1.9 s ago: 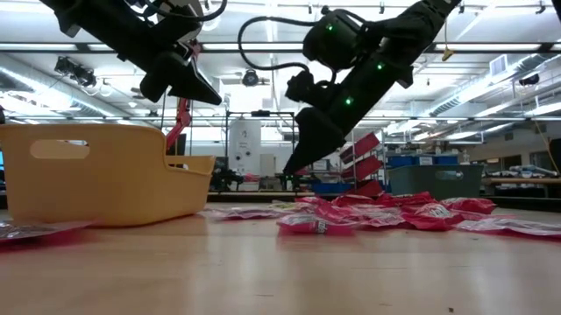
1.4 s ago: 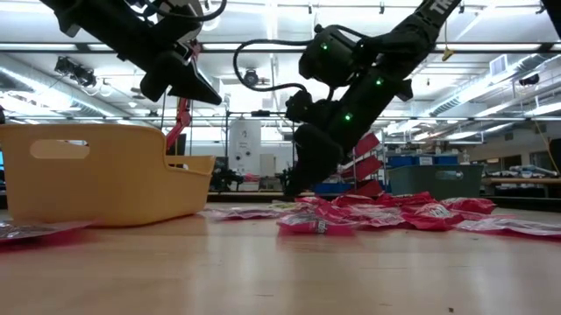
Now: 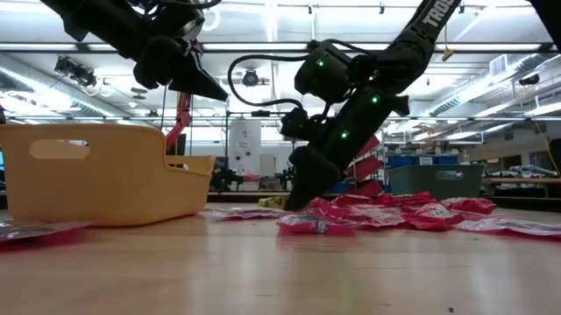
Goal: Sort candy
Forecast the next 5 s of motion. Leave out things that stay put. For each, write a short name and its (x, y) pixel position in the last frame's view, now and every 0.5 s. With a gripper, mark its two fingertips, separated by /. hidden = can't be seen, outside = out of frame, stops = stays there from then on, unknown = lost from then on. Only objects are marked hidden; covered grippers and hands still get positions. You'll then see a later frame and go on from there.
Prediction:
yellow candy packet: (277, 203) (280, 144) (283, 86) (271, 56) (269, 56) (265, 71) (260, 86) (257, 96) (261, 88) (263, 78) (264, 72)
robot's left gripper: (227, 97)/(226, 98) (229, 98)/(229, 97) (242, 80)/(242, 77) (250, 64)/(251, 59) (265, 69)/(266, 65) (265, 67)/(265, 67) (253, 97)/(253, 97) (251, 101)/(251, 101) (254, 94)/(254, 94) (258, 84)/(258, 84) (258, 84)/(258, 84)
robot's right gripper: (288, 210)/(291, 208) (289, 146)/(291, 144) (288, 84)/(290, 80) (276, 58)/(279, 54) (274, 57)/(277, 53) (274, 60)/(278, 56) (280, 75)/(287, 71) (266, 69)/(273, 73) (267, 75)/(275, 78) (269, 81)/(277, 82) (272, 80)/(272, 80)

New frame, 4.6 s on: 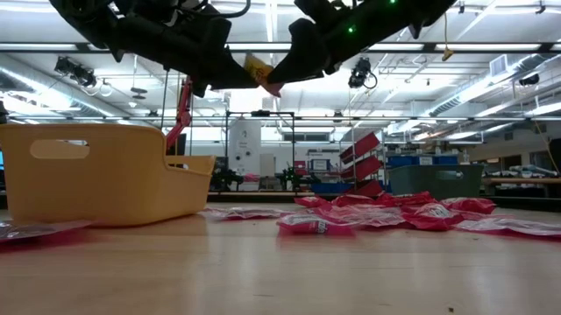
yellow candy packet: (263, 75) (265, 72) (266, 84) (272, 85) (336, 89) (400, 113) (424, 139) (426, 157) (428, 171) hidden hidden
robot's left gripper: (258, 84)/(258, 84) (257, 86)/(257, 86) (252, 101)/(252, 101) (249, 106)/(249, 106) (243, 117)/(243, 117) (249, 107)/(249, 107) (250, 104)/(251, 104) stops
robot's right gripper: (268, 80)/(276, 80) (271, 79)/(272, 79) (280, 86)/(280, 86) (288, 88)/(288, 88) (346, 84)/(346, 84) (419, 112)/(419, 112) (438, 145)/(438, 145) (432, 171)/(432, 171) (432, 172)/(437, 173) (430, 170)/(445, 173) (431, 160)/(450, 164)

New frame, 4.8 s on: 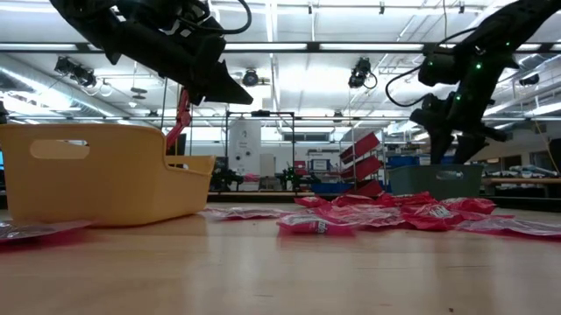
pink candy packet: (361, 215) (361, 215) (361, 215) (361, 215) (361, 215) (361, 215) (361, 215) (361, 216) (357, 214) (347, 203) (331, 174)
robot's left gripper: (251, 102)/(252, 101) (251, 102)/(252, 101) (249, 106)/(250, 105) (252, 104)/(252, 103) (242, 119)/(242, 118) (242, 119)/(242, 119) (242, 119)/(242, 119) (238, 125)/(238, 125) stops
robot's right gripper: (433, 166)/(452, 170) (410, 137)/(425, 142) (388, 109)/(389, 114) (362, 84)/(362, 93) (355, 130)/(354, 135) (365, 162)/(357, 164) (367, 191)/(356, 189) (375, 218)/(362, 213) (376, 218)/(372, 217) (353, 199)/(353, 199) (335, 149)/(335, 149)

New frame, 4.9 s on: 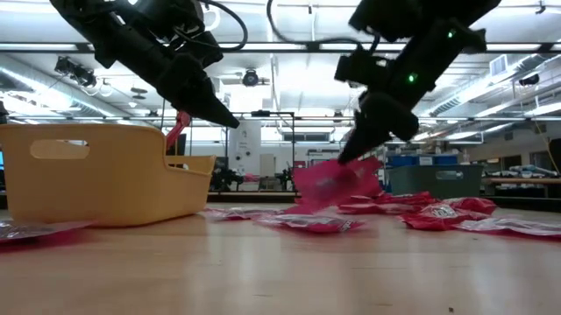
pink candy packet: (336, 183) (311, 136) (287, 89) (284, 84) (282, 78) (252, 91) (189, 92) (139, 102) (129, 126) hidden hidden
robot's left gripper: (237, 126)/(237, 126) (247, 105)/(246, 103) (252, 101)/(250, 95) (261, 81)/(260, 72) (262, 77)/(262, 75) (244, 86)/(244, 86) (159, 70)/(159, 70) (114, 88)/(114, 88) (112, 111)/(112, 111) (127, 115)/(123, 113) (131, 115)/(125, 112)
robot's right gripper: (340, 161)/(340, 161) (321, 119)/(321, 119) (299, 78)/(299, 78) (296, 70)/(296, 70) (295, 65)/(295, 65) (306, 69)/(310, 68) (315, 81)/(322, 79) (315, 101)/(321, 99) stops

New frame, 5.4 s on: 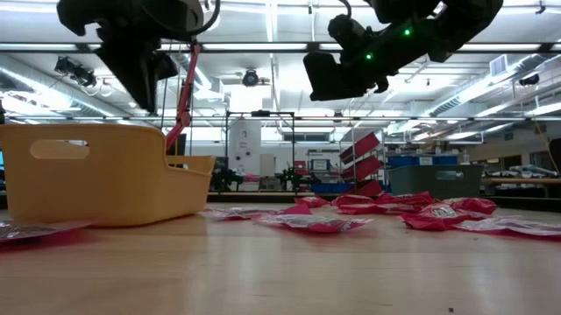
pink candy packet: (405, 208) (405, 208) (405, 208) (405, 208) (407, 208) (409, 207) (394, 186) (341, 113) (291, 45) (284, 39) (275, 52)
robot's left gripper: (153, 112)/(147, 109) (199, 86)/(194, 85) (214, 64)/(211, 62) (220, 43)/(218, 41) (220, 45)/(218, 44) (219, 47)/(218, 45) (219, 46)/(218, 45) (242, 60)/(238, 58) (263, 51)/(257, 47) (276, 52)/(273, 48) (272, 63)/(271, 63)
robot's right gripper: (312, 99)/(318, 99) (307, 125)/(312, 126) (355, 165)/(357, 165) (378, 173)/(388, 174) (376, 201)/(392, 201) (383, 217)/(394, 215) (382, 185)/(382, 185) (319, 84)/(319, 84) (294, 13)/(294, 13) (290, 7)/(290, 7) (290, 17)/(290, 17)

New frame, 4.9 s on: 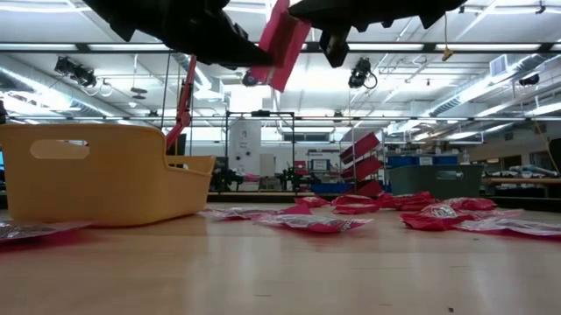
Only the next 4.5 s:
pink candy packet: (280, 45) (256, 83) (217, 93) (174, 95) (138, 97) (130, 101) (129, 105) (132, 107) (139, 110) hidden
robot's left gripper: (273, 63)/(271, 62) (248, 99)/(248, 99) (175, 102)/(175, 102) (122, 107)/(121, 107) (116, 104)/(115, 104) (104, 109)/(104, 109) (104, 113)/(103, 113) (106, 115)/(105, 114) (116, 121)/(108, 115) (120, 123)/(110, 115)
robot's right gripper: (290, 13)/(289, 13) (301, 20)/(300, 27) (306, 47)/(306, 52) stops

